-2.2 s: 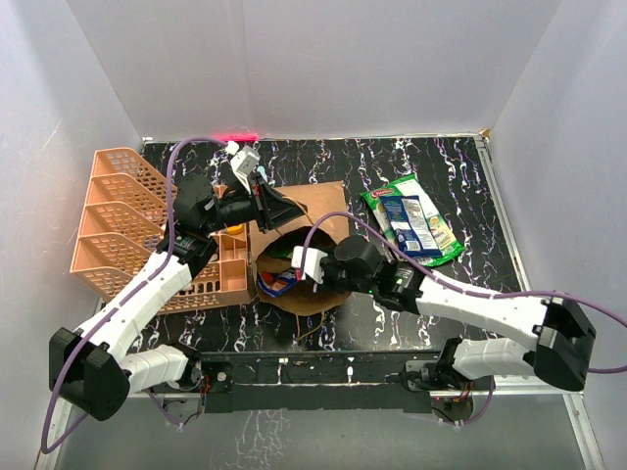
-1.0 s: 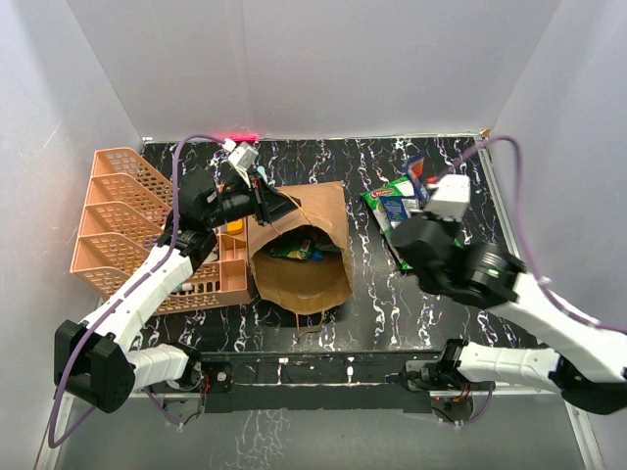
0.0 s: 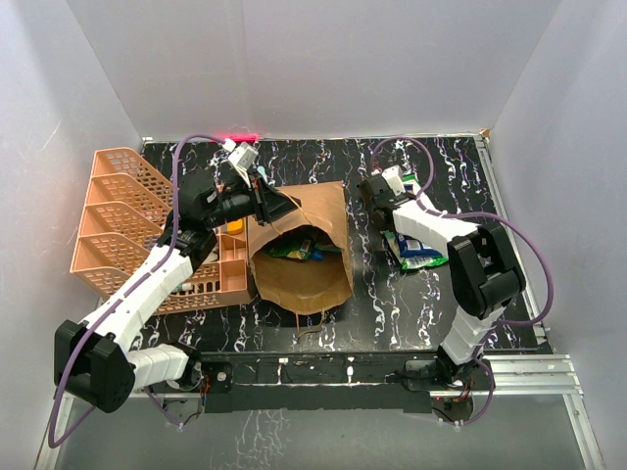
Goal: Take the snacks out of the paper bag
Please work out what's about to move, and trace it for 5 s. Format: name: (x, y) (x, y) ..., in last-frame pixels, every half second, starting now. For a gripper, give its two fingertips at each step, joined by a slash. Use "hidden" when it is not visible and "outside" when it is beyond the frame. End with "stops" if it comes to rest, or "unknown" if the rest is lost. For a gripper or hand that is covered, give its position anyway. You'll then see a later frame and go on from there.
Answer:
blue Kettle chips bag: hidden hidden hidden hidden hidden hidden hidden hidden hidden (291, 281) (304, 296)
robot's right gripper: (412, 223)/(416, 222) (389, 224)/(416, 223) (363, 284)/(382, 278) (297, 327)/(310, 301) (300, 278)/(301, 262) (315, 244)/(315, 234) (311, 229)/(310, 217) (311, 215)/(311, 211) (313, 234)/(313, 231) (326, 267)/(326, 265) (334, 305)/(335, 303)

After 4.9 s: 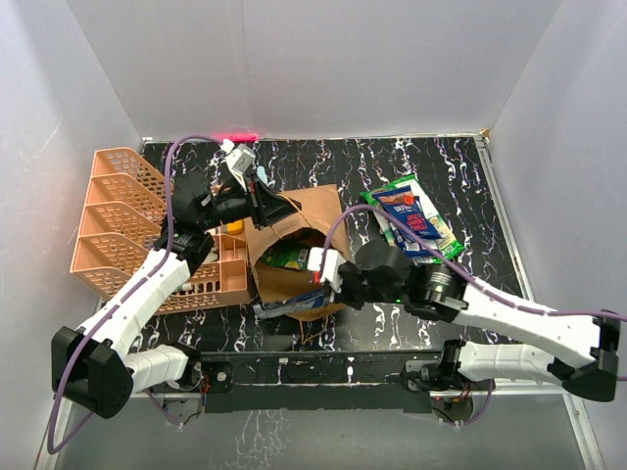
blue Kettle chips bag: (293, 304) (350, 265) (409, 205) (431, 186) (426, 200) (423, 207) stops
robot's right gripper: (323, 292)/(323, 289) (366, 283)/(368, 282) (415, 227)/(417, 227) (437, 198)/(440, 197) (427, 213)/(428, 212) (404, 229)/(414, 226) (377, 245)/(400, 244) (312, 313)/(327, 297) (288, 321)/(292, 296) (299, 275)/(300, 252) (294, 277)/(292, 252)

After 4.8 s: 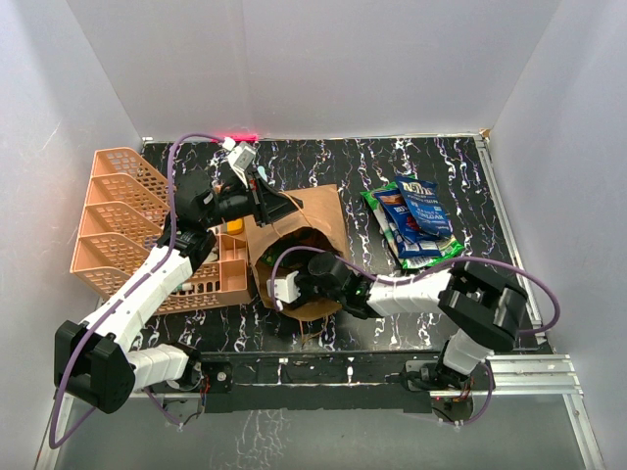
green and yellow candy bag: (288, 257) (285, 257) (282, 262) (303, 291) (363, 255) (427, 174) hidden hidden hidden (424, 205) (424, 205)
robot's right gripper: (295, 277)/(292, 252) (289, 256)/(288, 247) (290, 261)/(290, 258) (318, 307)/(318, 303) (372, 266)/(374, 264) (428, 185)/(432, 184) (431, 168)/(434, 166) (421, 193)/(424, 191) (396, 219)/(419, 212) (374, 263)/(389, 254) (361, 270)/(372, 257)

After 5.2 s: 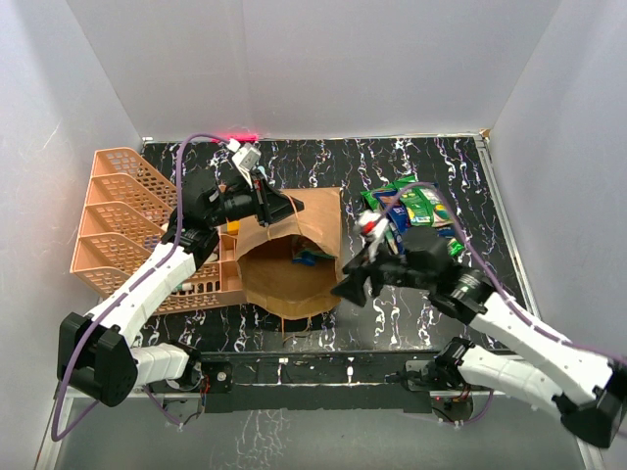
brown paper bag: (291, 252) (291, 252) (291, 252) (292, 250) (296, 244) (295, 247) (297, 264) (298, 264) (300, 269) stops
teal candy bag: (312, 250) (312, 250) hidden hidden hidden hidden (292, 292) (287, 295) (316, 218) (392, 161) hidden
small blue snack packet: (306, 258) (306, 258) hidden hidden hidden hidden (311, 270) (310, 261) stops
robot's left gripper: (304, 205)/(304, 205) (303, 205)/(303, 205) (303, 203)/(303, 203) (303, 202)/(303, 202) (303, 202)/(303, 202) (303, 202)/(303, 202) (303, 202)/(303, 202) (303, 202)/(303, 202) (314, 215)/(314, 215) stops
robot's right gripper: (330, 290)/(341, 271) (283, 298)/(290, 275) (311, 260)/(314, 241) (319, 244)/(321, 228) (322, 233)/(323, 231) (309, 266)/(310, 263) (325, 296)/(327, 293) (317, 298)/(319, 294) (334, 221)/(337, 219) (402, 166)/(406, 165) (430, 196)/(433, 195)

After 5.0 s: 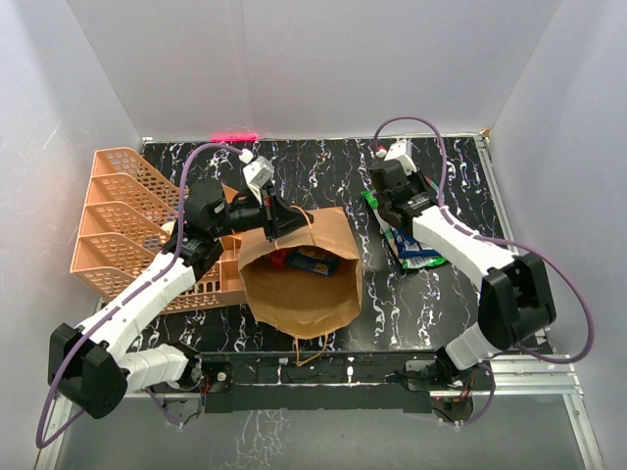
brown paper bag: (301, 270) (301, 270) (301, 270) (300, 268) (295, 265) (300, 262) (300, 262) (298, 255) (298, 253) (297, 244) (297, 232)
robot's right gripper: (431, 193)/(434, 192) (404, 221)/(425, 212) (374, 230)/(404, 219) (350, 266)/(363, 243) (279, 328)/(285, 293) (281, 331)/(284, 309) (298, 281)/(301, 274) (302, 269)/(305, 262) (295, 259)/(301, 250) (308, 248)/(315, 232) (304, 235)/(311, 215)

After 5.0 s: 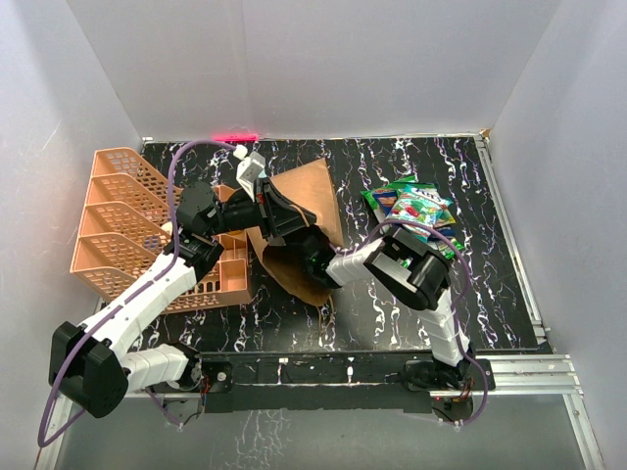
brown paper bag: (297, 232) (299, 227) (294, 243) (312, 250) (306, 257) stops
small blue snack packet: hidden hidden hidden hidden (300, 291) (303, 290) (335, 240) (371, 183) hidden hidden hidden
robot's right gripper: (304, 230)/(311, 212) (308, 206)/(308, 204) (306, 231)/(307, 229) (308, 269)/(309, 267) (313, 289)/(313, 287) (315, 299)/(316, 297) (352, 231)/(354, 229) (402, 194)/(405, 194) (423, 205)/(425, 205) (415, 201)/(417, 201) (426, 204)/(440, 202)

